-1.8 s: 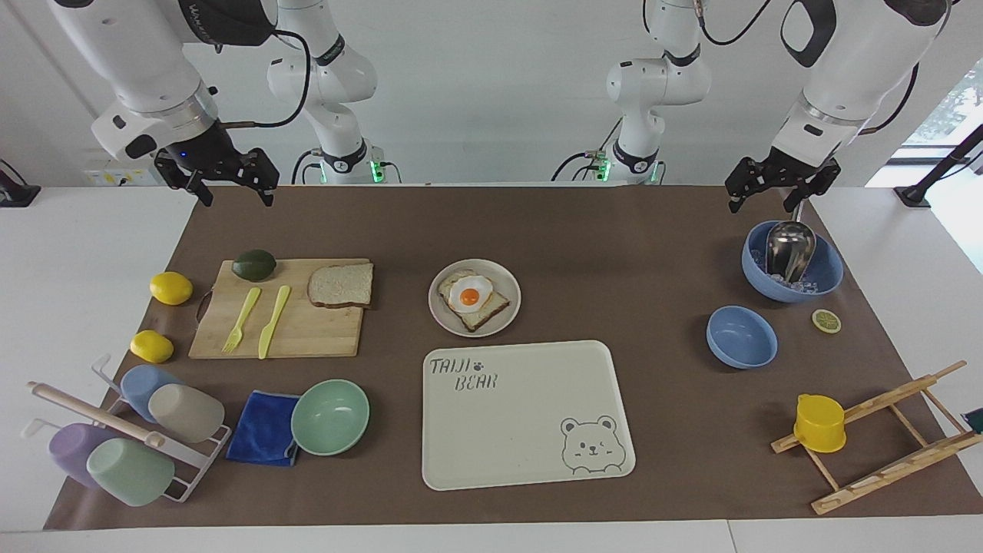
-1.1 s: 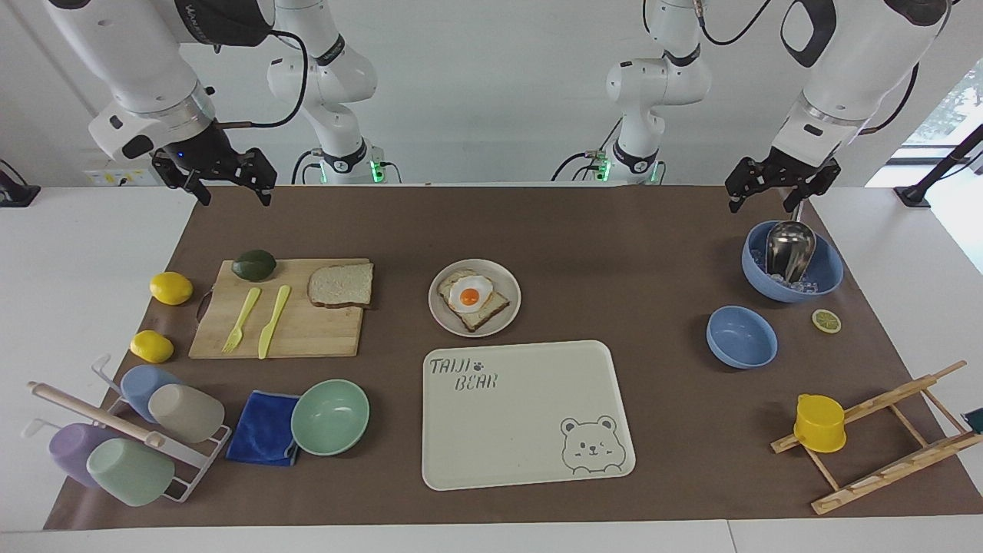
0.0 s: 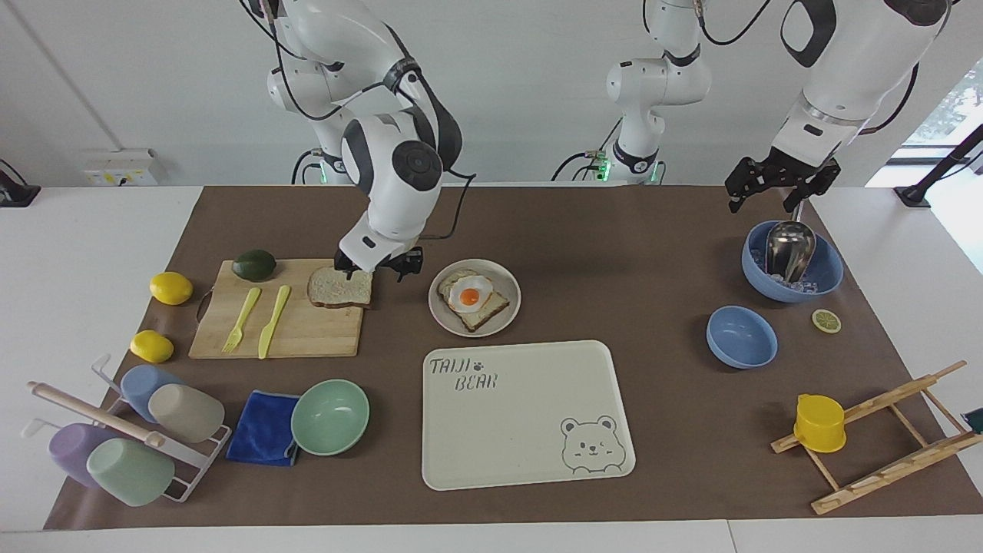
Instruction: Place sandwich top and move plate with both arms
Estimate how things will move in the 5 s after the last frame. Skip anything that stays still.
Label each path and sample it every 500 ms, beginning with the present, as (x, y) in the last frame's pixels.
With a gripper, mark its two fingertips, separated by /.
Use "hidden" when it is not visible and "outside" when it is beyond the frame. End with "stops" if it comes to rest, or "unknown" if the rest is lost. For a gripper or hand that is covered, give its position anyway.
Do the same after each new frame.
plain bread slice: (341, 284) (341, 284) (341, 284) (342, 284) (353, 281) (378, 275) (421, 274) (454, 277) (460, 288) (466, 289) (472, 289)
robot's right gripper: (351, 279)/(396, 281) (354, 286)/(391, 291) (358, 287)/(383, 291) (355, 285)/(379, 288) (361, 284)/(366, 285) (393, 266)/(397, 267) (456, 261)/(460, 261) (473, 266)/(476, 266) (479, 278)/(483, 278) (490, 282)/(494, 282) (483, 281)/(515, 280)

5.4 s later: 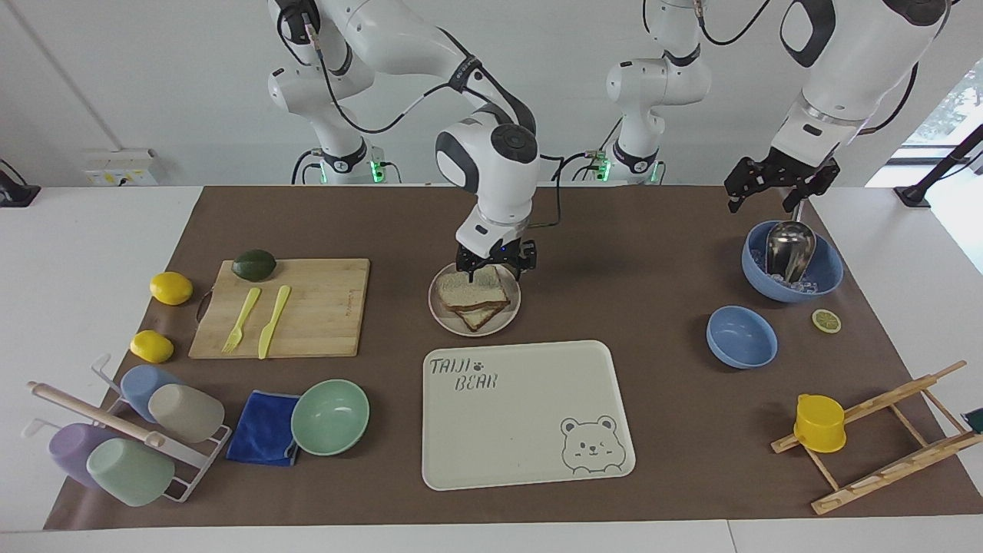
plain bread slice: (472, 289) (472, 289) (472, 289) (472, 289) (472, 289) (472, 289) (472, 289) (474, 291) (486, 302) (522, 337) (521, 386)
round white plate: (475, 296) (475, 296) (475, 296) (475, 296) (475, 296) (475, 296) (475, 296) (477, 300) (491, 311) (527, 346) (525, 394)
bread slice with fried egg: (473, 300) (473, 300) (473, 300) (473, 300) (473, 300) (473, 300) (473, 300) (476, 303) (491, 315) (527, 350) (525, 398)
robot's left gripper: (735, 208)/(786, 207) (686, 232)/(732, 234) (585, 288)/(626, 289) (528, 294)/(567, 297) (513, 294)/(547, 297) (509, 292)/(539, 295) (512, 293)/(523, 294) (513, 294)/(514, 294) (535, 299)/(536, 299) (577, 333)/(579, 333) (571, 381)/(573, 380)
robot's right gripper: (457, 277)/(500, 276) (341, 240)/(391, 245) (242, 203)/(295, 206) (232, 209)/(286, 209) (205, 208)/(259, 206) (207, 207)/(260, 204) (207, 207)/(260, 204) (195, 203)/(249, 200) stops

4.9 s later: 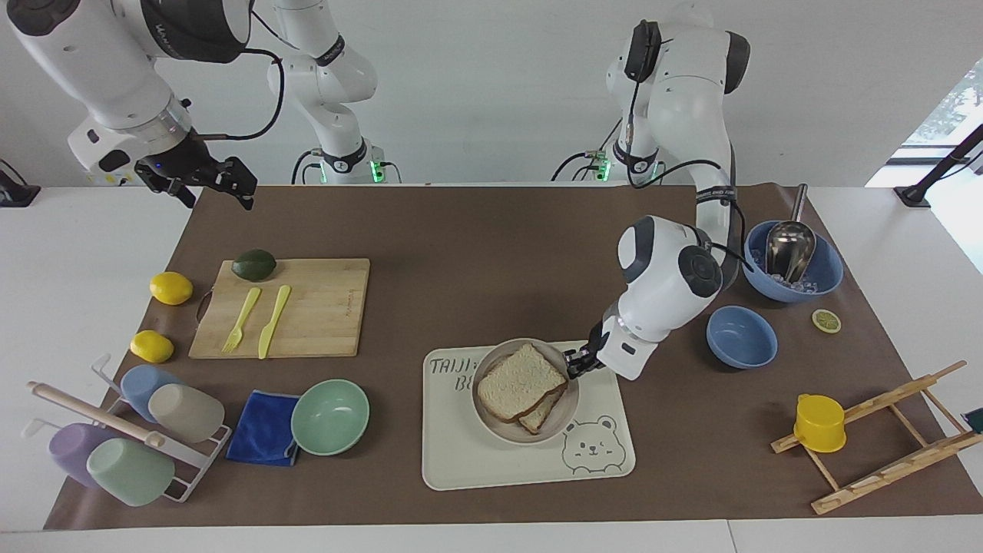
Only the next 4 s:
robot's left gripper: (572, 374)/(574, 373) (570, 387)/(572, 387) (570, 391)/(601, 384) (654, 378)/(690, 363) (725, 315)/(765, 302) (760, 235)/(805, 226) (738, 201)/(785, 198) (737, 214)/(787, 211) (745, 206)/(795, 202)

